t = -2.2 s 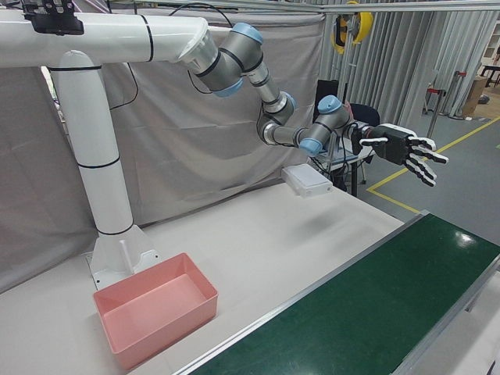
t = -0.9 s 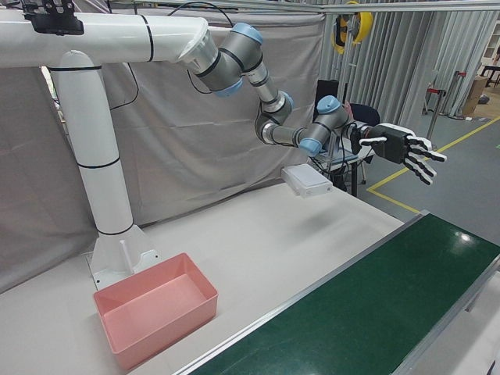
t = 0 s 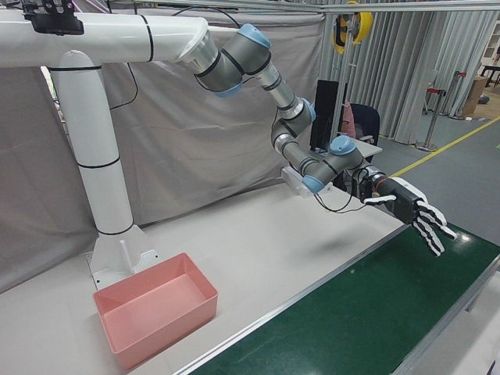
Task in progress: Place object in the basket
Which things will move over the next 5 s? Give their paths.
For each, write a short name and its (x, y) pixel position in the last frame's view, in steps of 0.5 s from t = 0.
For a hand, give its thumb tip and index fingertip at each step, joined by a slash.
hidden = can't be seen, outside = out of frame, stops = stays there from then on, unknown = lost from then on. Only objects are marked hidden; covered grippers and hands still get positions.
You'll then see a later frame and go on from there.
five-fingered robot hand: (365, 202)/(443, 224) (369, 207)/(447, 227) (374, 213)/(452, 230) (378, 218)/(456, 233) (377, 213)/(457, 231) (376, 210)/(457, 230) (375, 211)/(456, 230) (376, 209)/(456, 228) (377, 207)/(458, 223) (380, 202)/(461, 216) (383, 196)/(464, 208)

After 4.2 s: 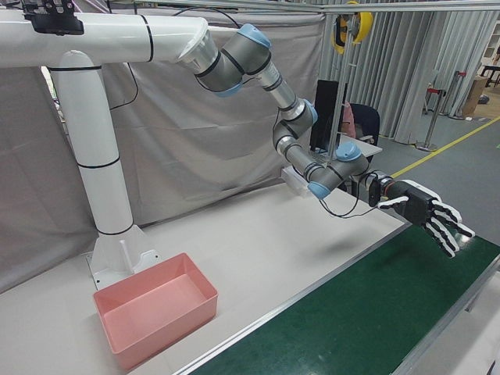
bunch of yellow bananas: hidden hidden hidden hidden hidden hidden hidden hidden (222, 373) (229, 373) (242, 371)
five-fingered robot hand: (378, 205)/(459, 221) (381, 199)/(462, 213) (384, 193)/(465, 205) (387, 189)/(468, 199) (387, 189)/(468, 199) (387, 189)/(468, 199) (387, 188)/(467, 198) (386, 185)/(463, 194) (385, 182)/(459, 190) (382, 191)/(455, 202) (376, 208)/(452, 226)

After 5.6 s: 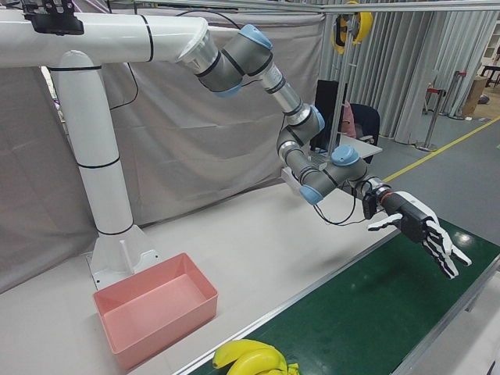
bunch of yellow bananas: (256, 370) (268, 365) (278, 360) (287, 356) (297, 352) (306, 348) (315, 343) (324, 339) (332, 335) (340, 331) (347, 328)
five-fingered robot hand: (369, 228)/(448, 253) (369, 229)/(448, 254) (364, 234)/(443, 260) (354, 244)/(434, 271) (345, 253)/(424, 282) (336, 261)/(412, 293) (327, 269)/(399, 302) (318, 277)/(386, 311) (311, 283)/(377, 319) (305, 286)/(370, 325) (306, 291)/(365, 327)

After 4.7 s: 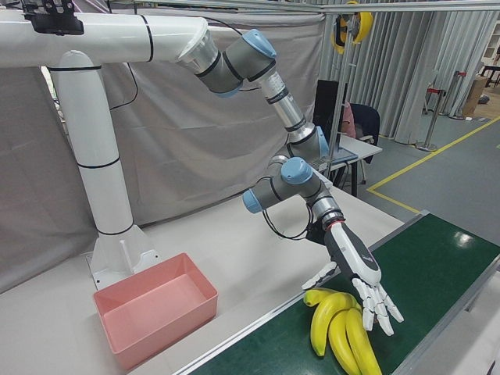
bunch of yellow bananas: (344, 330) (349, 328) (354, 325) (359, 323) (347, 308) (335, 293) (321, 279) (265, 272) (210, 266) (159, 264) (159, 301)
five-fingered robot hand: (303, 288)/(367, 328) (309, 294)/(364, 325) (314, 300)/(360, 323) (319, 305)/(356, 320) (311, 292)/(344, 302) (303, 279)/(331, 285) (292, 266)/(316, 269) (244, 256)/(261, 266) (195, 247)/(207, 264) (151, 237)/(157, 262) (150, 224)/(152, 268)

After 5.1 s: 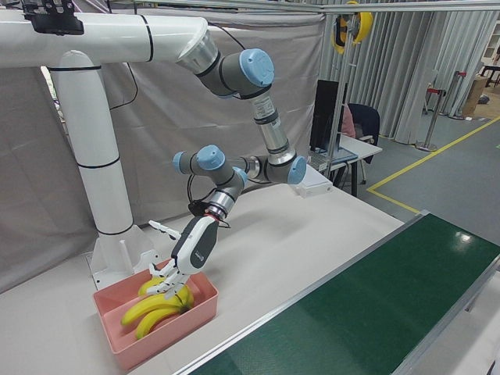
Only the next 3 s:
bunch of yellow bananas: (159, 306) (152, 306) stops
five-fingered robot hand: (150, 223)/(151, 269) (152, 221)/(151, 279) (159, 209)/(158, 270) (174, 194)/(179, 248) (203, 188)/(218, 233) (228, 186)/(250, 225) (249, 186)/(277, 223)

